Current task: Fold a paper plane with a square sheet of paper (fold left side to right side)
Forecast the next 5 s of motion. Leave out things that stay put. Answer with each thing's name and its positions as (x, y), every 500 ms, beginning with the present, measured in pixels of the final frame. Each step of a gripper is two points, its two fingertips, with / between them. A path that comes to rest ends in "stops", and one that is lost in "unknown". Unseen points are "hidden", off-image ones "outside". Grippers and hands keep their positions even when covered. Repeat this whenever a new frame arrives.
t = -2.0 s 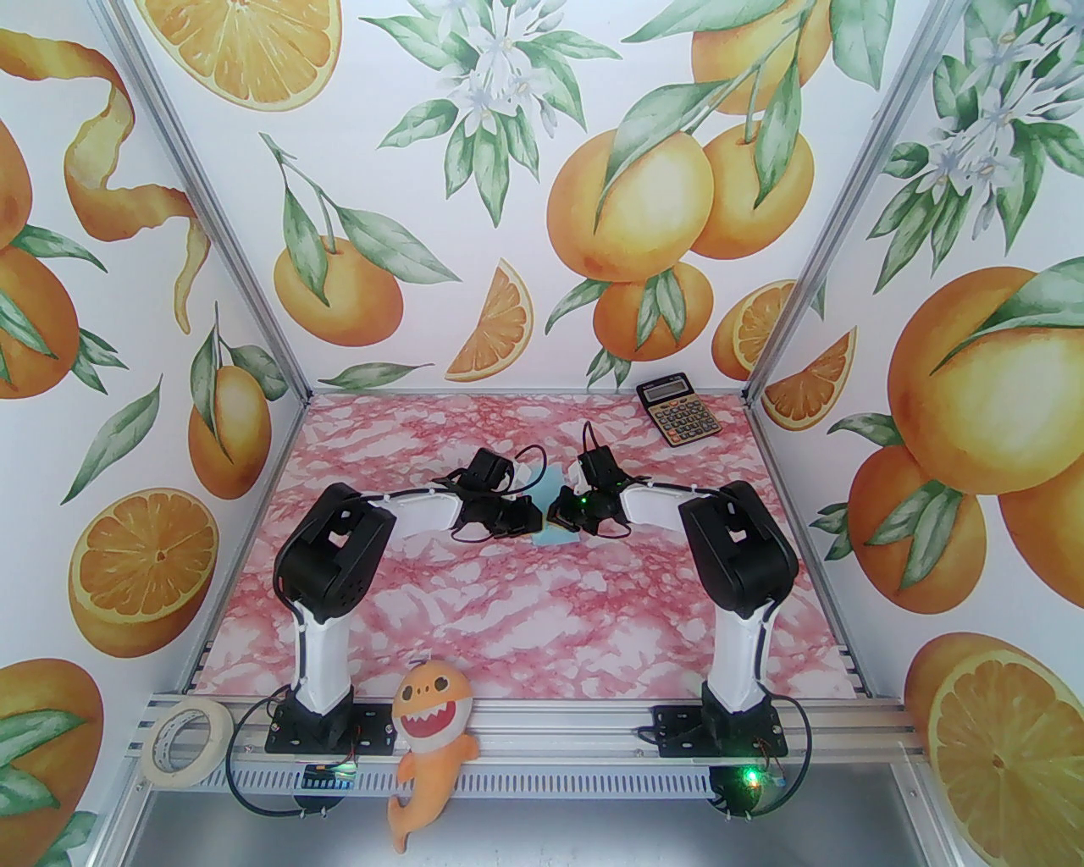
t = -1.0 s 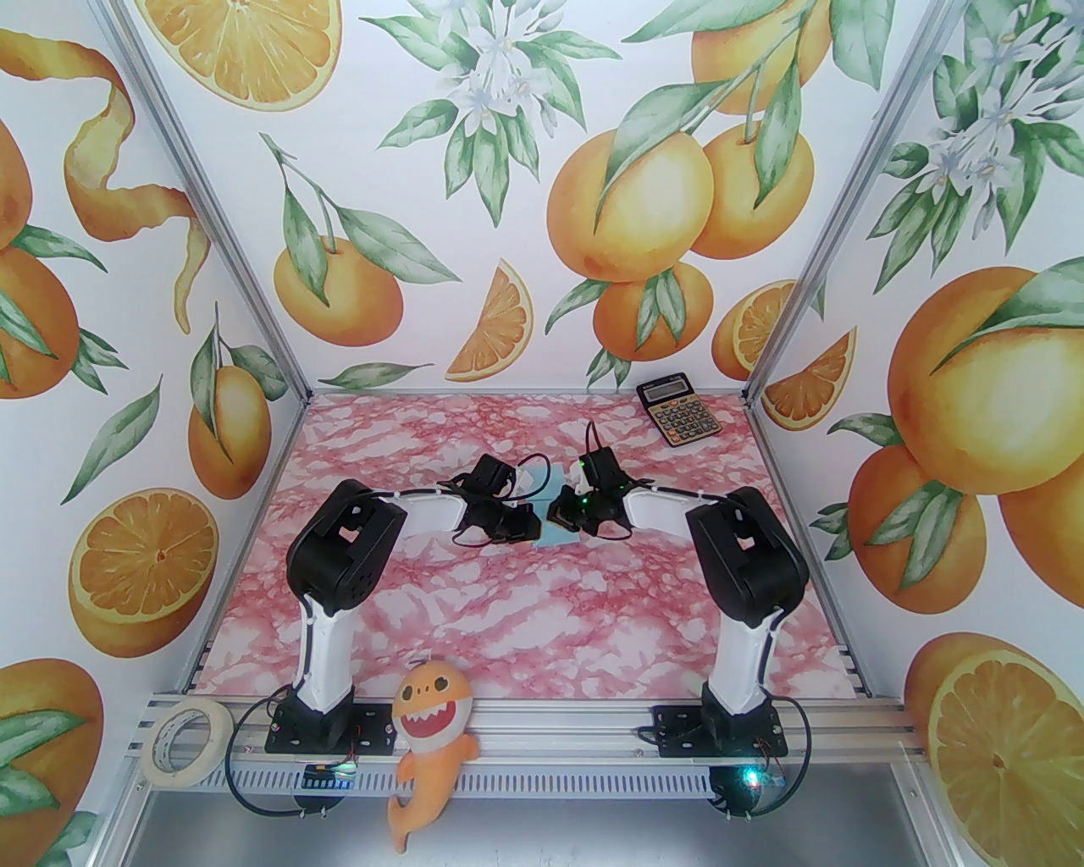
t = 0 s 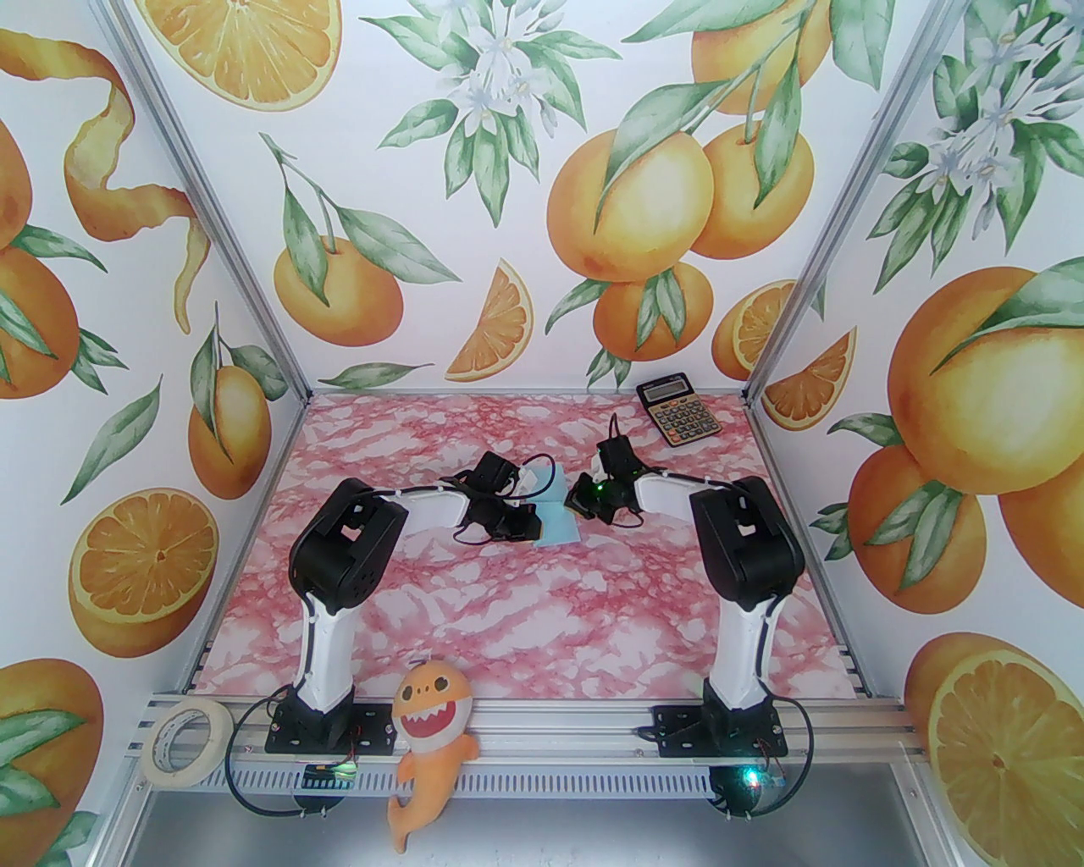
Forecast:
left gripper: (537, 530)/(537, 535) (537, 530)/(537, 535) (537, 530)/(537, 535) (538, 530)/(538, 535) (539, 530)/(539, 535) (540, 528)/(540, 533) (543, 526)/(543, 531) (537, 536)/(537, 541) (529, 537)/(528, 544) (531, 498)/(526, 507) (536, 496)/(518, 513)

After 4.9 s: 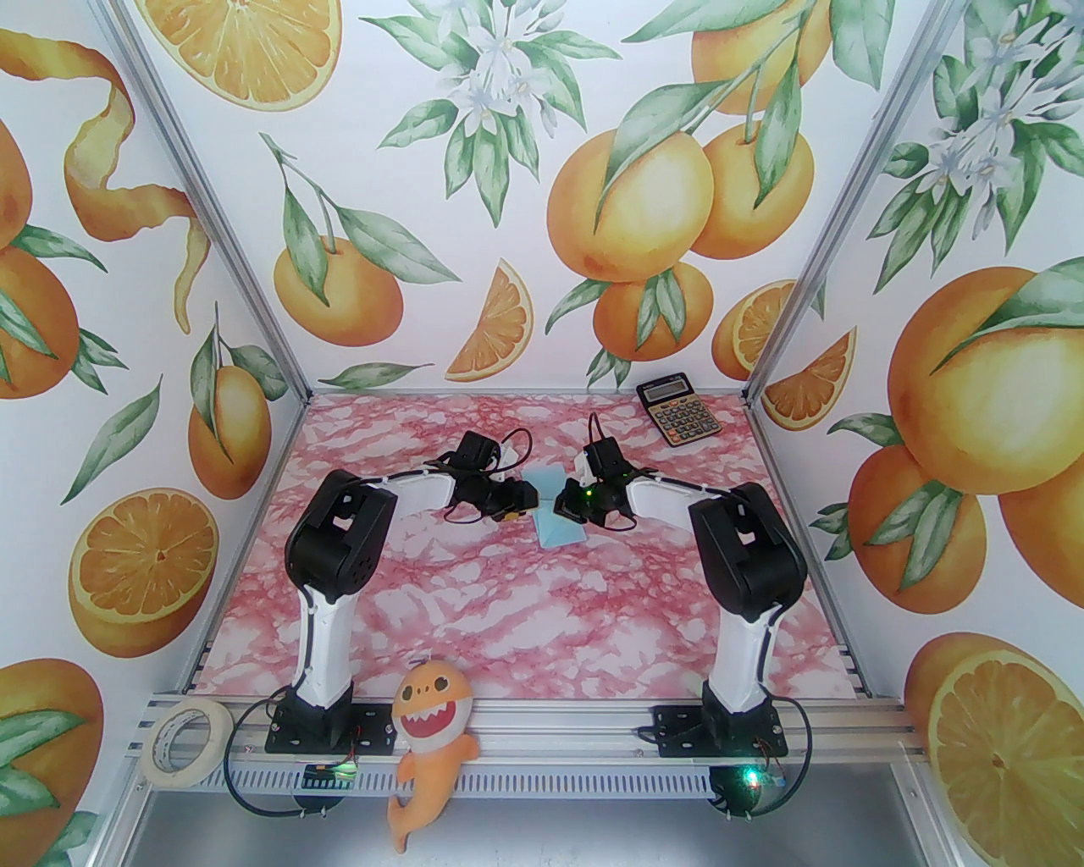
light blue sheet of paper: (552, 506) (554, 508) (554, 508) (554, 508) (556, 506) (538, 492) (520, 477) (511, 480) (507, 494) stops
left gripper: (535, 498)/(517, 515) (537, 488)/(522, 505) (539, 483)/(523, 500) (542, 484)/(530, 496) (545, 496)/(540, 503) (533, 483)/(529, 494) (521, 469)/(518, 485) (525, 472)/(521, 489) (539, 486)/(534, 503) (534, 494)/(523, 512) (502, 494)/(475, 513)
right gripper: (556, 506)/(556, 513) (554, 511)/(556, 518) (554, 513)/(556, 520) (554, 513)/(556, 520) (556, 513)/(556, 520) (570, 495)/(574, 504) (585, 478)/(592, 487) (590, 477)/(599, 487) (589, 487)/(597, 497) (572, 496)/(579, 506) (532, 506)/(537, 514)

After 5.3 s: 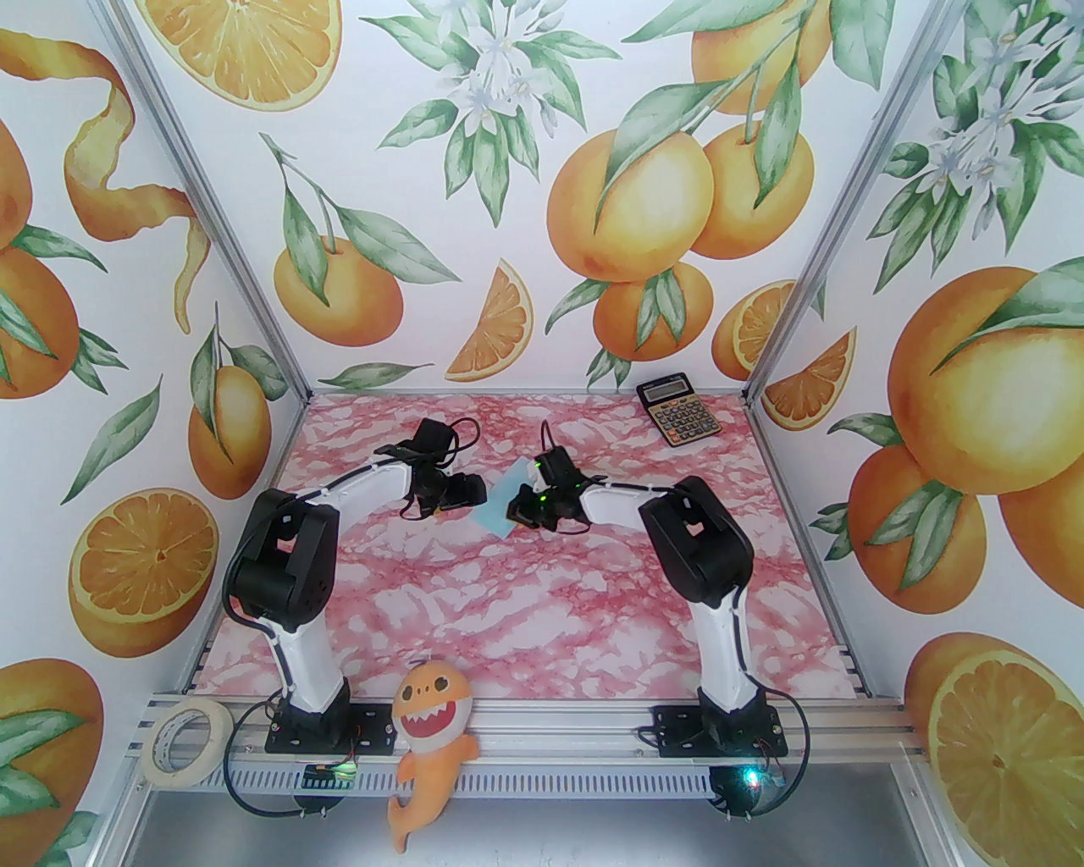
left gripper: (483, 494)/(445, 513) (503, 498)/(462, 518) (512, 483)/(479, 501) (523, 484)/(495, 501) (526, 510)/(490, 525) (525, 519)/(486, 536) (523, 517)/(484, 537) (525, 514)/(486, 536) (532, 511)/(494, 533) (539, 506)/(503, 530) (538, 496)/(508, 516)
right gripper: (508, 511)/(512, 518) (522, 505)/(523, 511) (522, 510)/(523, 516) (556, 493)/(557, 500) (546, 492)/(548, 498) (541, 500)/(543, 507) (540, 509)/(542, 516) stops

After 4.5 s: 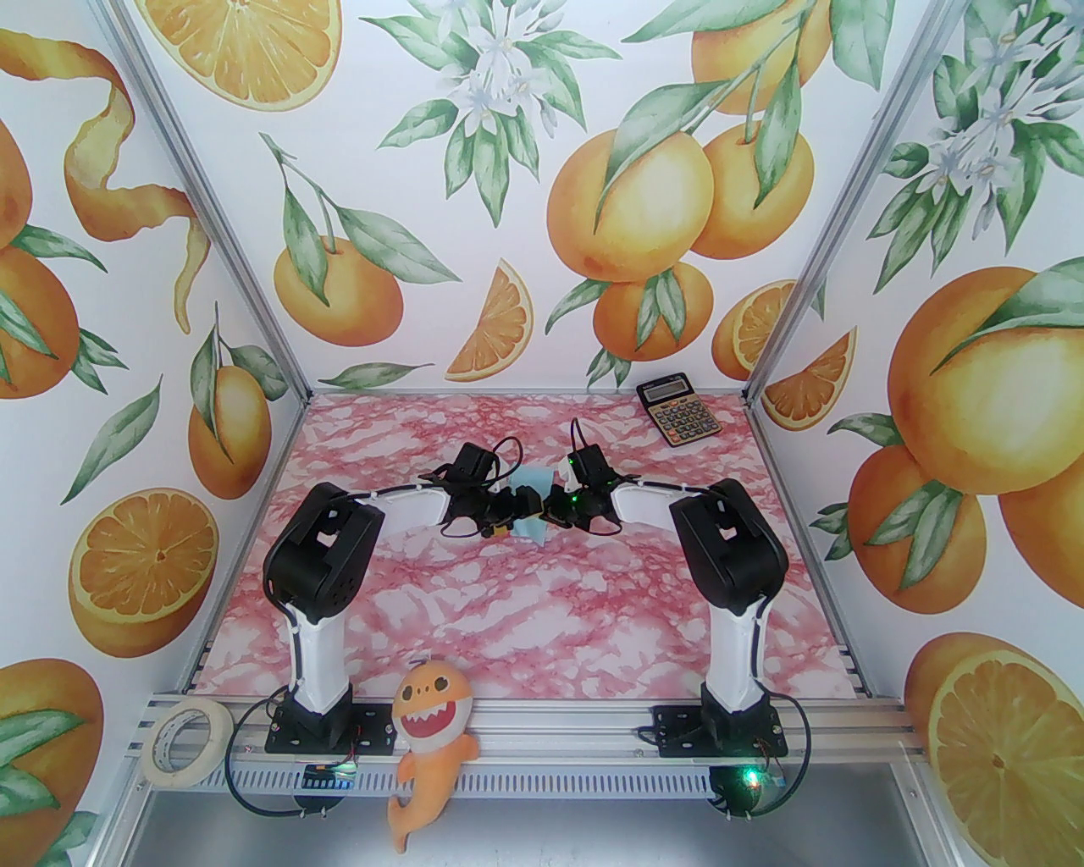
left gripper: (539, 506)/(503, 530) (538, 496)/(508, 516) (530, 498)/(510, 513) (533, 498)/(517, 512) (535, 498)/(524, 511) (535, 501)/(529, 509) (536, 503)/(533, 508) (537, 503)/(535, 508) (537, 503)/(535, 508) (536, 501)/(533, 507) (540, 508)/(537, 515)

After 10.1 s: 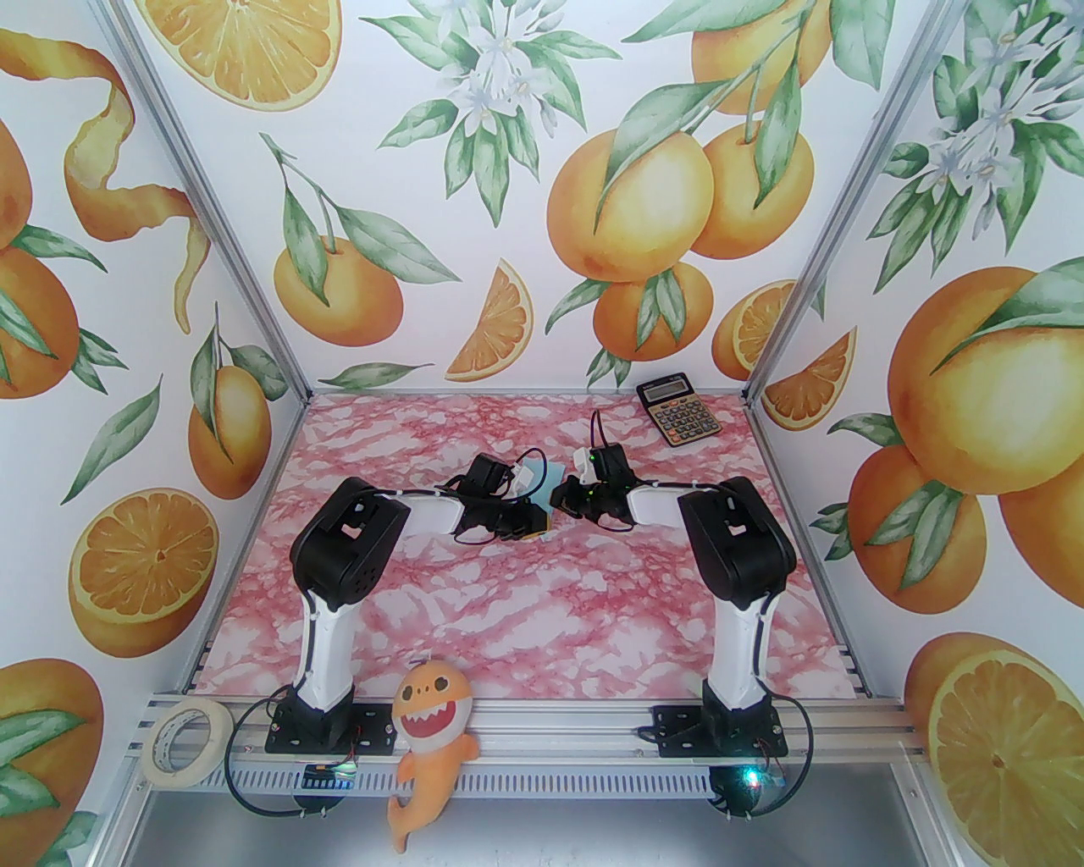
left gripper: (545, 523)/(542, 530) (545, 523)/(542, 530) (547, 523)/(544, 530) (547, 523)/(544, 530) (548, 523)/(544, 530) (549, 523)/(545, 530) (544, 493)/(540, 500) (543, 497)/(540, 504) (542, 502)/(539, 509) (544, 509)/(541, 515) (546, 514)/(543, 521)

